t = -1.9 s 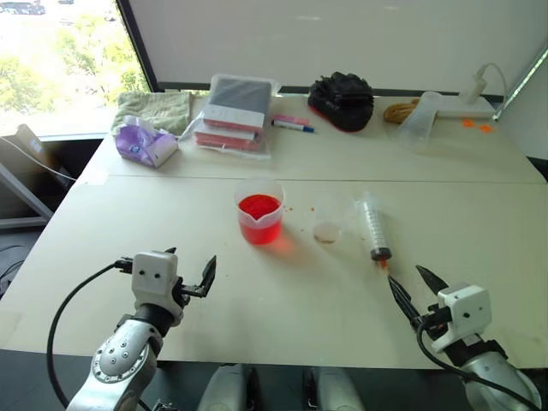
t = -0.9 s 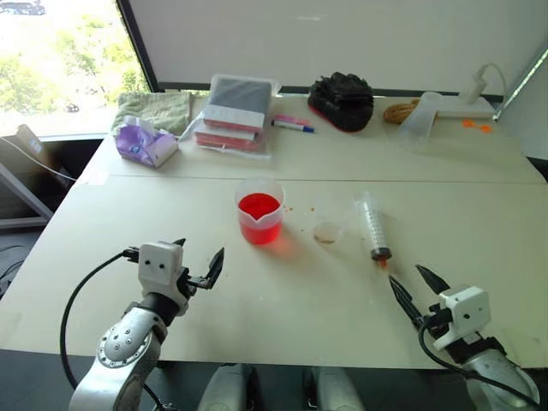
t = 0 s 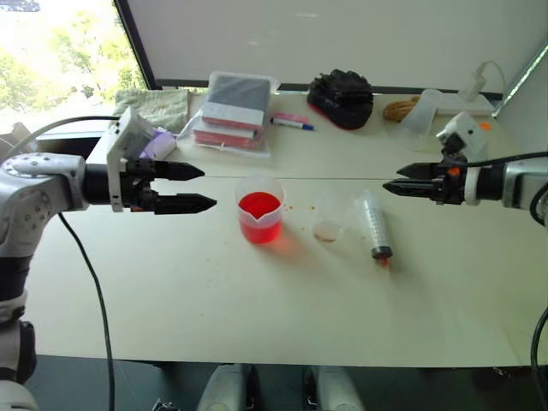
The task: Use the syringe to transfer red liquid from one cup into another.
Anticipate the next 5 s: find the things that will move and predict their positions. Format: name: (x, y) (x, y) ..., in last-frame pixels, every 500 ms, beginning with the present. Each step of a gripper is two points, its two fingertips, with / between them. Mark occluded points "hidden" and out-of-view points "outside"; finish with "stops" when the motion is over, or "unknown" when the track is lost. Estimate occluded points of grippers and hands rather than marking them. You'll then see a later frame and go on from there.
clear plastic syringe with orange tip: (375, 227) (374, 226) (372, 225) (368, 224) (370, 223) (377, 218) (349, 93) (277, 86) (244, 135) (239, 162) (240, 167)
left gripper: (205, 174)/(217, 202) (220, 174)/(230, 208) (236, 174)/(244, 213) (245, 175)/(253, 216) (243, 171)/(253, 214) (240, 170)/(250, 213) (228, 136)/(242, 177) (192, 80)/(213, 123) (194, 75)/(214, 117) (194, 95)/(214, 135) (200, 101)/(222, 138)
right gripper: (396, 172)/(383, 186) (386, 183)/(373, 197) (375, 195)/(362, 208) (364, 201)/(354, 215) (353, 201)/(354, 218) (359, 194)/(359, 211) (348, 75)/(332, 81) (285, 75)/(255, 85) (250, 121)/(224, 137) (244, 149)/(221, 165) (245, 155)/(222, 172)

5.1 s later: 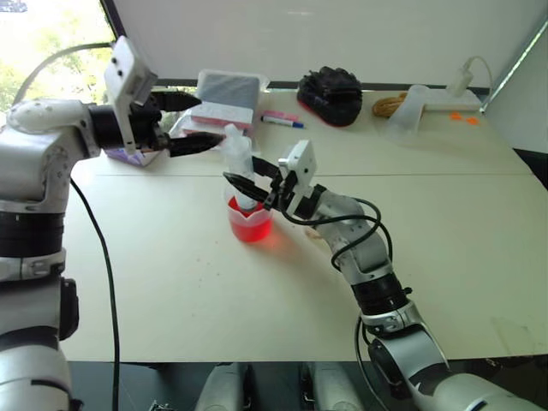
clear plastic syringe with orange tip: (241, 168) (241, 170) (243, 173) (247, 170) (246, 168) (248, 161) (248, 158) (247, 159) (241, 161) (241, 151) (254, 130)
left gripper: (202, 102)/(224, 138) (216, 110)/(234, 146) (223, 106)/(241, 143) (244, 128)/(248, 140) (244, 124)/(249, 136) (249, 113)/(255, 124) (251, 104)/(256, 116) (249, 104)/(254, 116) (239, 105)/(244, 116) (217, 115)/(223, 123) (195, 117)/(202, 126)
right gripper: (246, 155)/(223, 173) (247, 158)/(223, 176) (247, 161)/(225, 178) (253, 160)/(230, 176) (252, 158)/(230, 174) (253, 152)/(231, 167) (254, 150)/(232, 165) (253, 156)/(230, 170) (247, 158)/(224, 174) (248, 148)/(226, 164) (261, 129)/(237, 143)

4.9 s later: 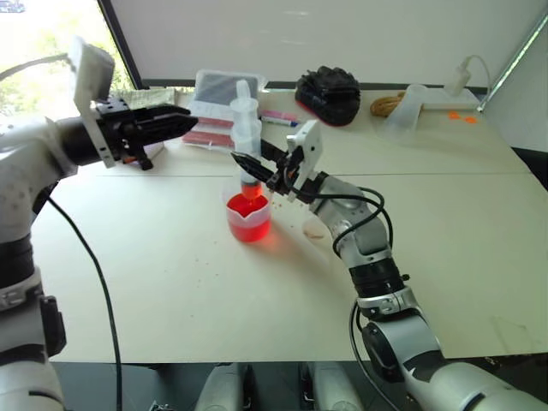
clear plastic syringe with orange tip: (247, 140) (283, 94) (336, 82) (347, 115) (343, 135) (342, 141) (341, 145) (340, 148) (335, 155) (335, 161) (337, 166)
left gripper: (191, 111)/(199, 121) (211, 139)/(218, 148) (229, 145)/(235, 154) (268, 103)/(275, 112) (310, 78)/(316, 88) (331, 79)/(336, 90) (341, 88)/(346, 98) (349, 96)/(354, 106) (347, 113)/(352, 124) (345, 124)/(350, 136) (343, 128)/(347, 141)
right gripper: (253, 138)/(231, 153) (289, 96)/(261, 103) (340, 87)/(310, 95) (351, 116)/(323, 126) (348, 134)/(320, 145) (347, 140)/(320, 151) (346, 142)/(319, 153) (346, 143)/(319, 154) (342, 147)/(315, 157) (343, 151)/(316, 161) (345, 156)/(318, 167)

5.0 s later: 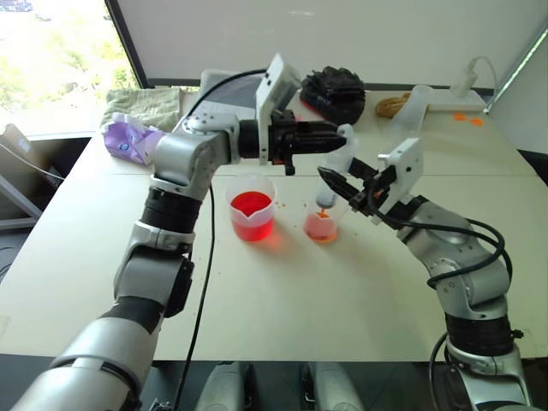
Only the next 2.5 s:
clear plastic syringe with orange tip: (337, 166) (363, 141) (358, 140) (402, 110) (402, 151) (393, 208)
left gripper: (343, 128)/(347, 141) (353, 124)/(366, 152) (320, 114)/(335, 137) (273, 99)/(289, 116) (252, 141)/(269, 161) (239, 148)/(259, 164)
right gripper: (345, 156)/(318, 167) (373, 132)/(344, 143) (367, 131)/(337, 141) (413, 95)/(383, 110) (403, 139)/(384, 151) (391, 181)/(375, 203)

